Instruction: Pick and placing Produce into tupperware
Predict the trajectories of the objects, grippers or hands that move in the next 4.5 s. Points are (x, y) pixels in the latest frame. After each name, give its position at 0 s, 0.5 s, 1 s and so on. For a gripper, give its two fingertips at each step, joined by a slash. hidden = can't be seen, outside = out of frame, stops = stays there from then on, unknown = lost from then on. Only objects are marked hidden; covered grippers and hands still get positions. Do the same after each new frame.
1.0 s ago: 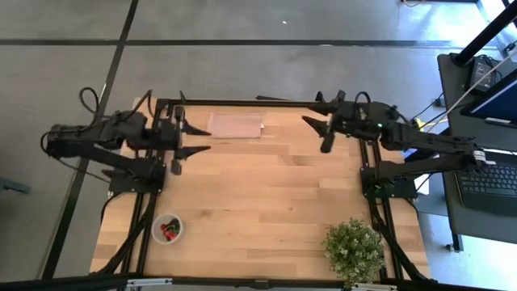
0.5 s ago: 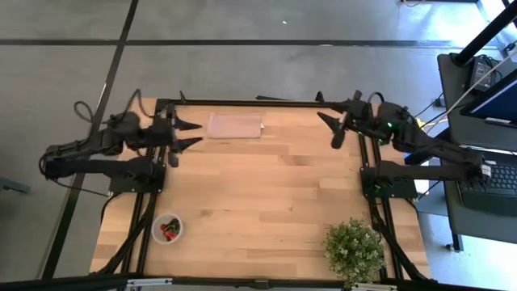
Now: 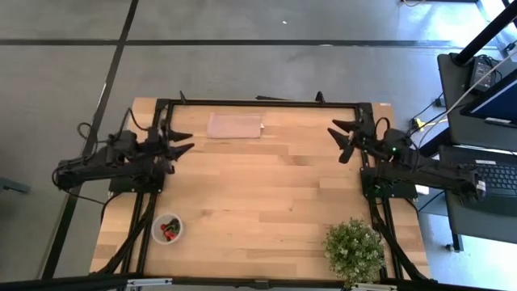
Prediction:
robot's left gripper: (193, 135)/(194, 143) (199, 141)/(201, 149) (204, 145)/(205, 152) stops
robot's right gripper: (329, 128)/(333, 121) (330, 134)/(333, 127) (332, 134)/(335, 127) (327, 140)/(330, 134) stops

